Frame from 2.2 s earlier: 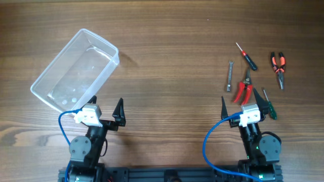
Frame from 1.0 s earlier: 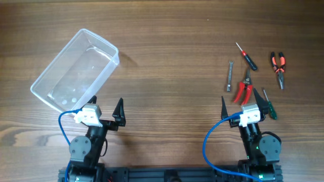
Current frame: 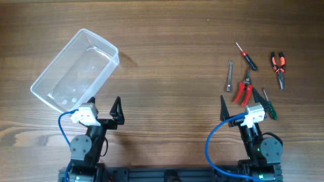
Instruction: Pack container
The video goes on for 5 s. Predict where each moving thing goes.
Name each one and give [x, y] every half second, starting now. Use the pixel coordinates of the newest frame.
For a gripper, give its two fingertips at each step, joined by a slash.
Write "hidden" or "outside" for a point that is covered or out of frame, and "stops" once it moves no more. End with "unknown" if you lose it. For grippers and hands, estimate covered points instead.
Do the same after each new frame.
clear plastic container: [76, 71] [76, 71] [76, 71] [78, 70] [79, 69] [80, 67] [104, 63] [158, 68] [160, 71] stops
robot's left gripper: [94, 97]/[118, 97] [57, 92]/[84, 76] [45, 106]/[66, 83] [35, 107]/[50, 84] [51, 102]/[57, 94] [55, 99]/[56, 98] [72, 77]/[73, 77] [117, 73]/[118, 73] [121, 68]/[123, 68] [105, 61]/[129, 60] [44, 56]/[70, 43]
robot's right gripper: [222, 96]/[251, 88] [217, 67]/[243, 58] [214, 59]/[239, 54] [213, 60]/[237, 57] [214, 60]/[237, 57] [214, 60]/[236, 57] [230, 52]/[259, 53] [259, 52]/[290, 60] [259, 54]/[290, 62] [255, 61]/[286, 69] [234, 66]/[258, 71]

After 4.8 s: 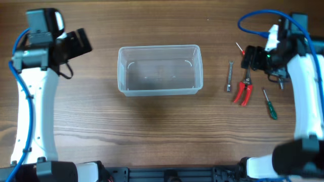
silver socket wrench: [230, 76] [230, 76] [230, 76] [230, 76] [230, 76] [232, 67] [214, 59] [163, 71] [158, 81] stops
robot's left gripper: [58, 50]/[86, 41] [42, 56]/[68, 43] [42, 56]/[68, 43] [42, 56]/[68, 43] [42, 56]/[68, 43] [42, 56]/[68, 43] [42, 56]/[68, 43] [43, 58]/[69, 45] stops
robot's right gripper: [242, 63]/[269, 69] [216, 75]/[238, 76] [216, 75]/[238, 77] [217, 79]/[239, 81] [226, 81]/[230, 81] [229, 83]/[229, 83] [207, 43]/[208, 42] [163, 74]/[163, 73] [162, 85]/[166, 73] [215, 38]/[242, 24] [240, 72]/[266, 74]

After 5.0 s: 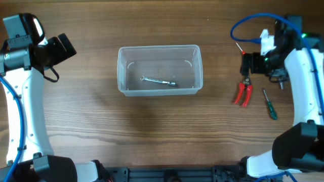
red-handled snips: [245, 88] [245, 88] [245, 88] [244, 88] [242, 87] [221, 85] [189, 83] [157, 80] stops
robot's right gripper: [240, 72]/[266, 74] [229, 80]/[252, 87] [224, 88]/[246, 95] [228, 87]/[244, 93] [234, 89]/[237, 90] [237, 78]/[239, 78] [164, 68]/[165, 66] [160, 88]/[162, 78] [212, 28]/[242, 13] [251, 55]/[274, 47] [241, 67]/[260, 61]

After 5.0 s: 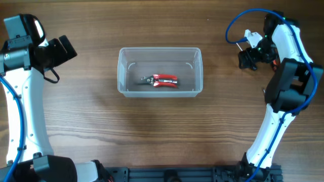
black and red screwdriver: [247, 57] [247, 57] [247, 57] [248, 57] [223, 63] [182, 74] [149, 84] [147, 89] [147, 92] stops
robot's right gripper: [241, 67]/[260, 61] [241, 64]/[260, 57] [241, 67]/[258, 61] [247, 65]/[252, 64] [246, 65]/[250, 64] [217, 31]/[221, 28] [162, 82]/[162, 79] [182, 41]/[194, 29] [263, 61]/[294, 70] [253, 92]/[281, 101] [258, 107]/[281, 111]

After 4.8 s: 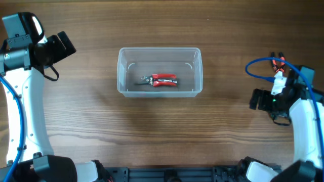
green screwdriver: [270, 105] [270, 105] [270, 105] [263, 89] [255, 65] hidden hidden hidden [168, 93] stops
robot's right gripper: [252, 102]/[277, 109] [257, 107]/[279, 108] [266, 107]/[272, 107] [267, 105]/[269, 105] [205, 50]/[207, 48] [172, 85]/[173, 83] [166, 56]/[181, 34] [285, 31]/[315, 34] [268, 58]/[291, 61] [259, 56]/[281, 55] [255, 63]/[276, 63]

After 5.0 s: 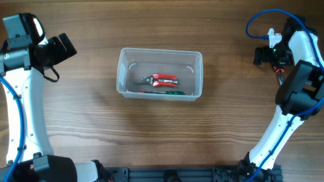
orange and black needle-nose pliers: [279, 69] [276, 71] [274, 74] [245, 40] [162, 77] [165, 70] [172, 75] [177, 78] stops
robot's left gripper: [45, 60]/[71, 47] [45, 59]/[71, 46] [46, 60]/[72, 47] [46, 60]/[72, 47] [46, 60]/[72, 47] [46, 60]/[72, 47] [46, 60]/[72, 47] [48, 59]/[74, 47] [63, 15]/[94, 15] [68, 26]/[101, 28] [68, 80]/[99, 76]
robot's right gripper: [255, 63]/[276, 63] [264, 63]/[268, 63] [265, 63]/[266, 63] [227, 25]/[229, 24] [141, 78]/[141, 76] [147, 73]/[148, 71] [162, 74]/[162, 73] [159, 73]/[165, 63] outside [282, 14]/[317, 12] [229, 97]/[257, 89]

